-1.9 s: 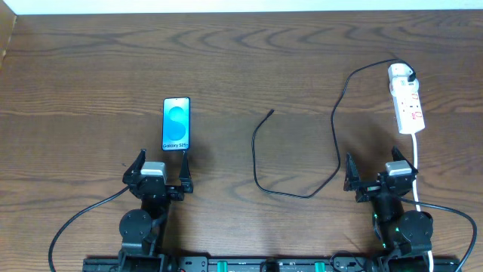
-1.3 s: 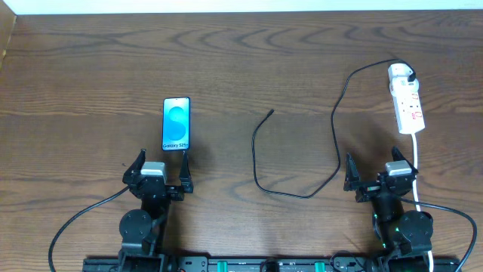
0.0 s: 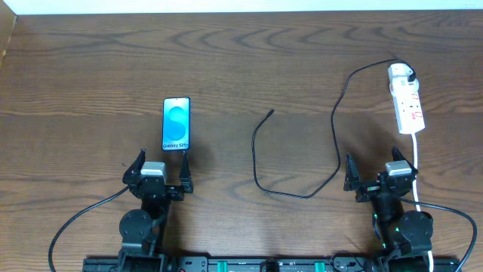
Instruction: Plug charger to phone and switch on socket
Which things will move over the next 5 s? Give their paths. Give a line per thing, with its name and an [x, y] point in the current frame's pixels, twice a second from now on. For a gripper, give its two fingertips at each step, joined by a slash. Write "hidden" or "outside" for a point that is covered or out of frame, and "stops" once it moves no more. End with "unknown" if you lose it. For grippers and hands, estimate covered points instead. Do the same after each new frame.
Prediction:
left gripper: [143, 150]/[186, 151] [143, 150]/[186, 151] [143, 150]/[186, 151] [143, 150]/[186, 151] [143, 150]/[186, 151] [144, 147]/[187, 148] [146, 128]/[190, 129] [148, 108]/[192, 110] [149, 100]/[193, 102] [148, 93]/[191, 95] [145, 89]/[188, 90]

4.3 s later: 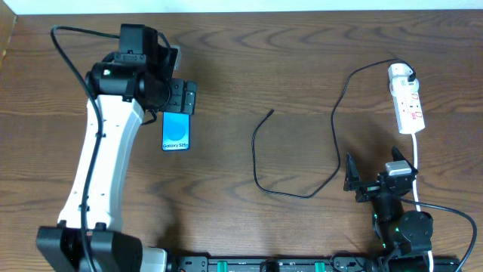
left gripper: [150, 97]/[194, 100] [144, 87]/[187, 88] [146, 91]/[189, 92] [149, 96]/[190, 97] [151, 101]/[192, 102] [154, 107]/[194, 108] [156, 114]/[197, 114] stops

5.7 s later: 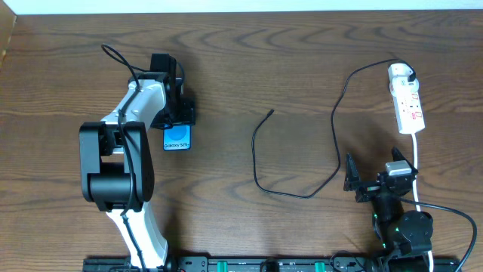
blue-screen smartphone: [177, 124] [176, 126] [175, 128] [174, 128] [174, 128] [175, 128] [176, 128] [176, 130] [177, 131] [189, 128] [206, 125]
left gripper: [162, 116]/[192, 116] [159, 118]/[193, 117] [157, 120]/[195, 119] [156, 121]/[195, 119] [156, 121]/[195, 119] [157, 121]/[195, 119] [160, 122]/[192, 120] [161, 122]/[190, 121] [163, 124]/[191, 121] [176, 124]/[202, 117] [195, 127]/[216, 113]

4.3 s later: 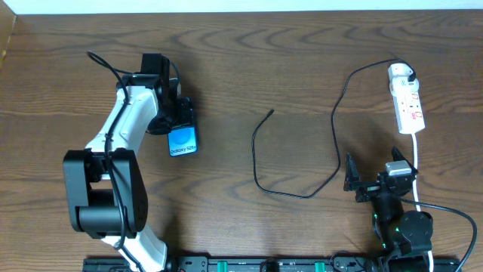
blue-screen smartphone: [180, 129] [203, 126] [211, 123] [219, 120] [226, 116] [227, 112] [228, 108] [228, 104] [226, 101] [225, 97] [219, 85]
left gripper: [165, 122]/[194, 119] [191, 127]/[214, 115] [201, 127]/[221, 110] [211, 126]/[228, 106] [220, 125]/[233, 101] [222, 122]/[234, 96] [223, 118]/[234, 91] [225, 115]/[234, 87] [223, 112]/[232, 84] [222, 108]/[229, 81] [216, 97]/[223, 70]
right gripper: [348, 153]/[394, 147] [348, 153]/[394, 147] [348, 153]/[394, 147] [348, 153]/[394, 147] [348, 153]/[394, 147] [348, 153]/[394, 147] [348, 153]/[394, 147] [347, 153]/[393, 146] [342, 150]/[386, 144] [337, 145]/[377, 139] [320, 125]/[340, 122]

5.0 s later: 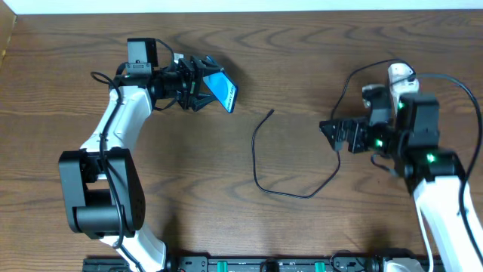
blue-screen smartphone: [219, 85] [216, 85] [215, 85] [214, 85] [214, 85] [228, 89] [238, 93] [239, 93] [239, 93] [240, 93] [247, 92]
left gripper: [216, 97]/[223, 70] [213, 97]/[220, 70] [214, 97]/[219, 69] [214, 98]/[219, 69] [215, 98]/[219, 69] [229, 103]/[233, 73] [239, 106]/[243, 76] [240, 107]/[244, 76] [240, 107]/[244, 76] [240, 107]/[244, 76] [240, 99]/[245, 75]
right gripper: [320, 125]/[340, 122] [311, 110]/[321, 109] [302, 108]/[311, 106] [293, 106]/[301, 103] [285, 104]/[291, 100] [271, 98]/[278, 97] [256, 102]/[262, 101] [251, 102]/[257, 100] [246, 102]/[250, 98] [244, 102]/[244, 97] [253, 96]/[253, 91]

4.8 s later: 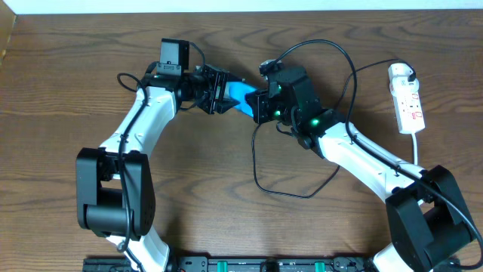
blue-screen smartphone: [242, 96] [253, 88] [263, 81] [259, 65] [255, 61] [247, 64] [245, 64] stops
left gripper: [239, 103]/[244, 79] [241, 94]/[247, 71] [244, 86]/[251, 62] [248, 84]/[254, 59] [249, 82]/[255, 56] [246, 77]/[252, 57] [242, 72]/[249, 59] stops
right gripper: [247, 100]/[246, 95] [261, 91]/[260, 86] [275, 82]/[274, 76] [273, 69]/[271, 63] [267, 65]/[266, 58] [258, 68]/[256, 61] [257, 69]/[254, 62] stops

